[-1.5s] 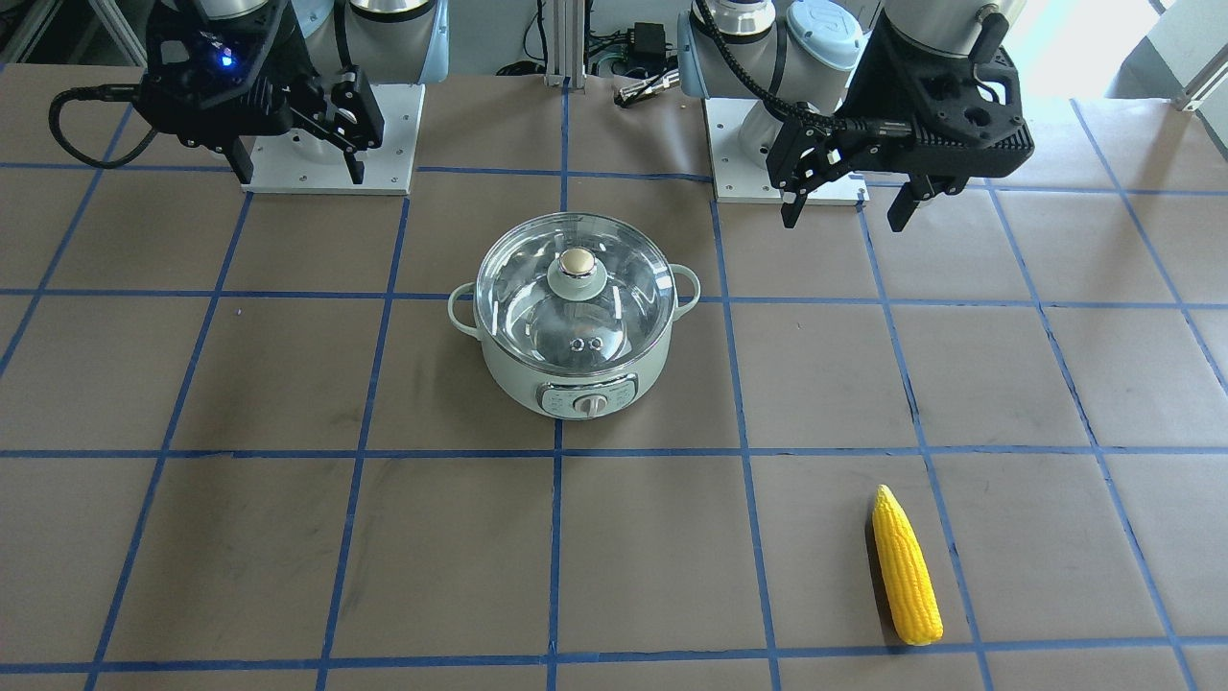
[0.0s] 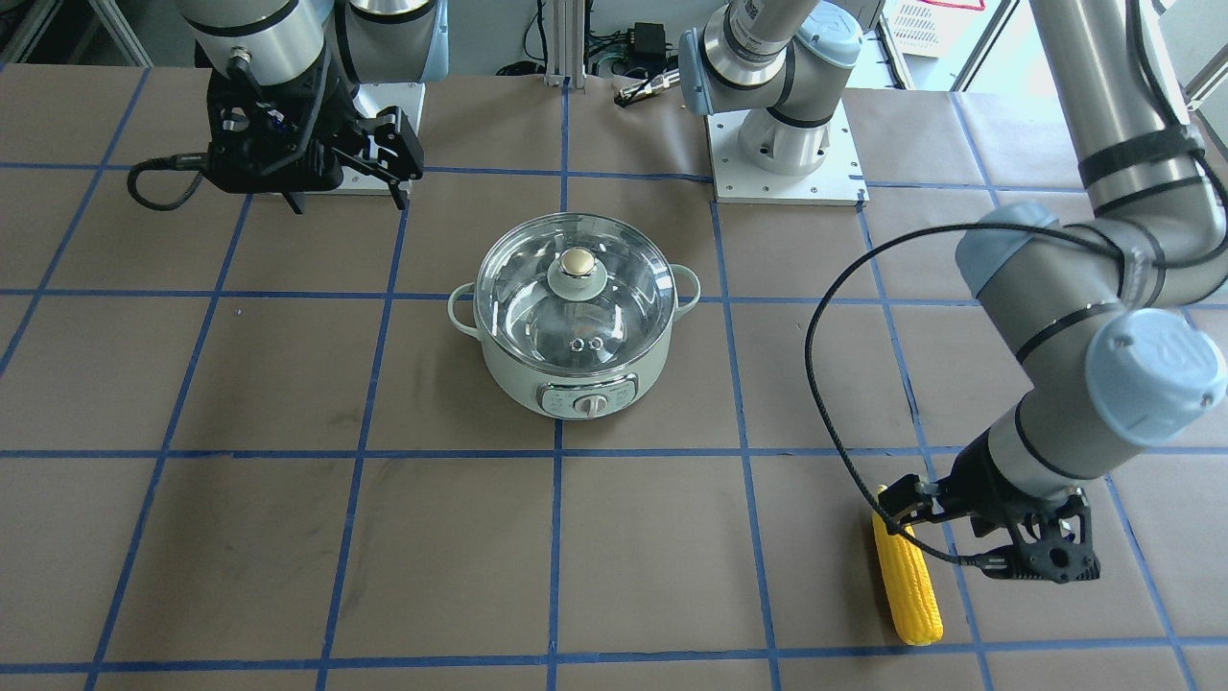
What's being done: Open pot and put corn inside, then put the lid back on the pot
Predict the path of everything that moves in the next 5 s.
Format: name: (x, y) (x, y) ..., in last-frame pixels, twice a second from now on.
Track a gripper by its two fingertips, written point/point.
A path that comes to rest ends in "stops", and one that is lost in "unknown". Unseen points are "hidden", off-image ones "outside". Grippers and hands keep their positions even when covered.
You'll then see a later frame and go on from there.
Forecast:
glass pot lid: (574, 292) (574, 292) (574, 292) (574, 292) (574, 292) (532, 280) (426, 249) (355, 231) (325, 229) (296, 227) (283, 227)
yellow corn cob: (906, 566) (904, 566) (903, 566) (904, 566) (909, 565) (878, 539) (794, 476) (723, 420) (669, 373) (614, 326) (586, 308)
robot's left gripper: (970, 518)/(889, 515) (932, 564)/(863, 570) (916, 569)/(851, 575) (896, 575)/(863, 577) (904, 576)/(879, 577) (911, 543)/(886, 544) (876, 499)/(848, 501) (671, 417)/(642, 419) (612, 350)/(585, 351) (608, 312)/(583, 315) (587, 296)/(562, 298)
robot's right gripper: (404, 213)/(310, 214) (593, 279)/(514, 276) (620, 286)/(547, 280) (612, 286)/(544, 280) (595, 287)/(556, 284) (588, 276)/(548, 272) (466, 228)/(420, 223) (342, 213)/(293, 208) (307, 210)/(253, 208) stops

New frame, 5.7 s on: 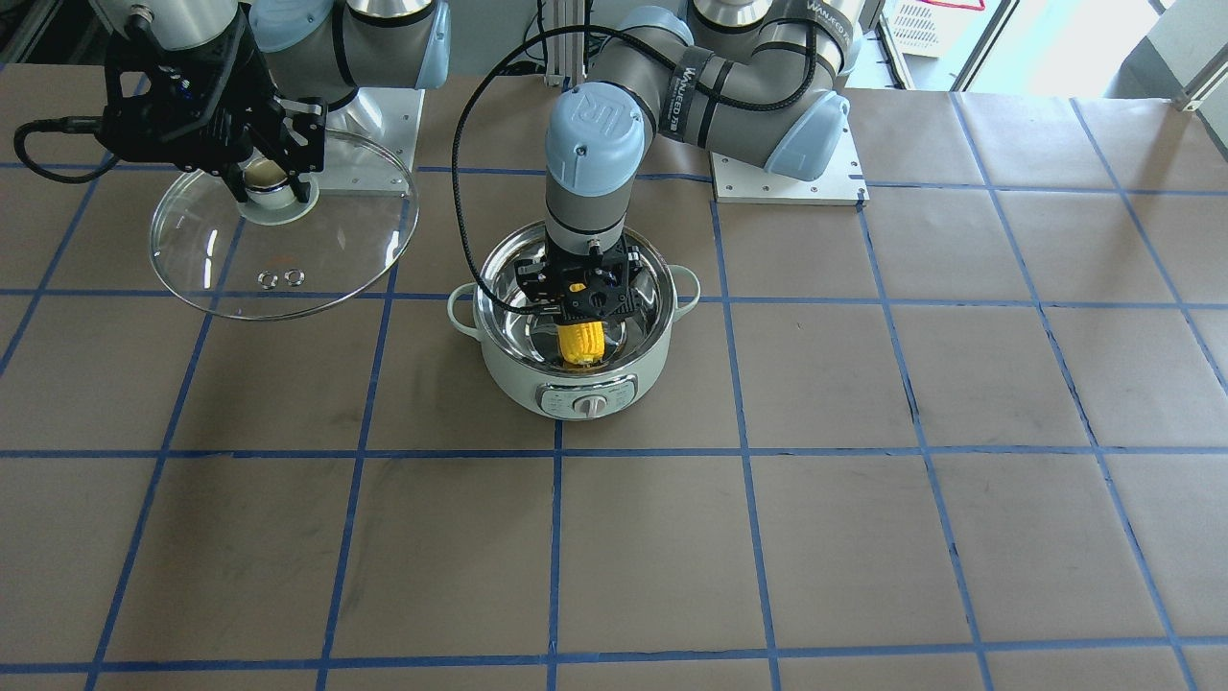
glass pot lid: (284, 227) (283, 225) (379, 251) (474, 277) (561, 299) (581, 299) stops
robot's left gripper: (594, 303)/(551, 309) (616, 282)/(545, 288) (775, 267)/(687, 271) (983, 226)/(881, 243) (988, 234)/(886, 249) (987, 235)/(885, 250) (984, 239)/(883, 255) stops
robot's right gripper: (303, 202)/(249, 200) (302, 200)/(248, 198) (313, 203)/(260, 199) (479, 246)/(431, 240) (586, 291)/(545, 284) (605, 293)/(565, 287) stops

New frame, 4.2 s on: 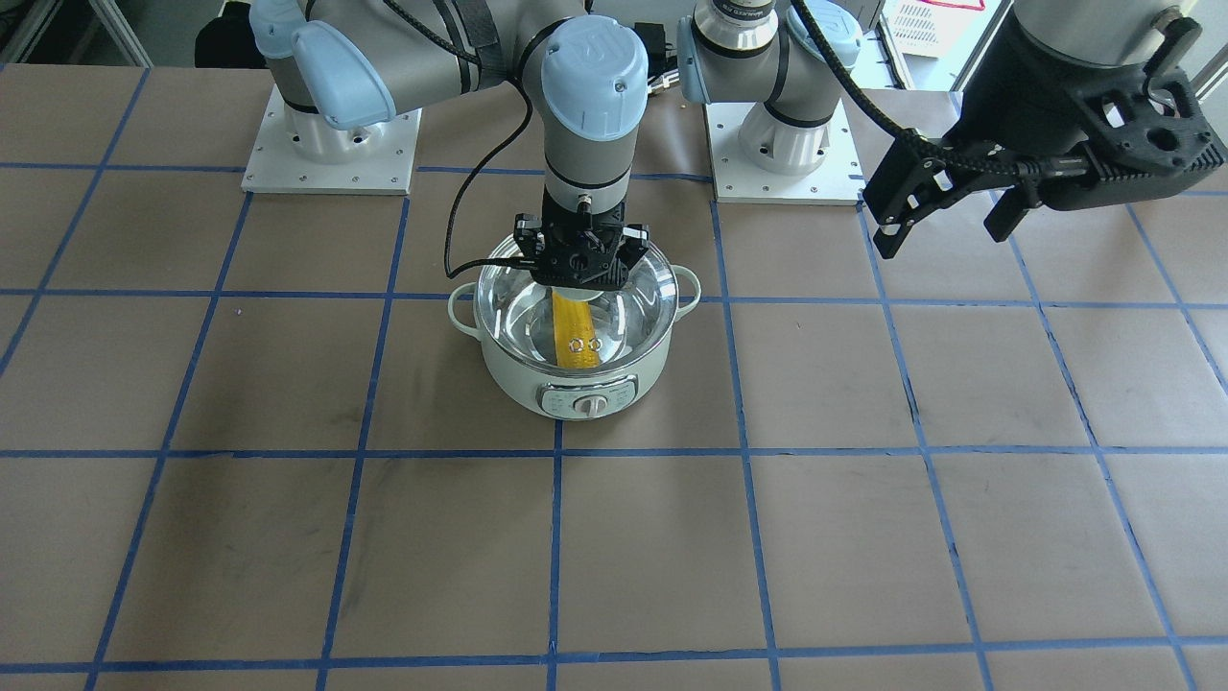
robot's right gripper: (596, 290)/(557, 285) (598, 289)/(559, 285) (595, 287)/(556, 281) (594, 287)/(555, 282) (598, 286)/(560, 280) (598, 285)/(559, 279) (597, 286)/(559, 281) (596, 279)/(521, 274) (447, 253)/(352, 247) (359, 229)/(259, 220) (358, 217)/(258, 208)

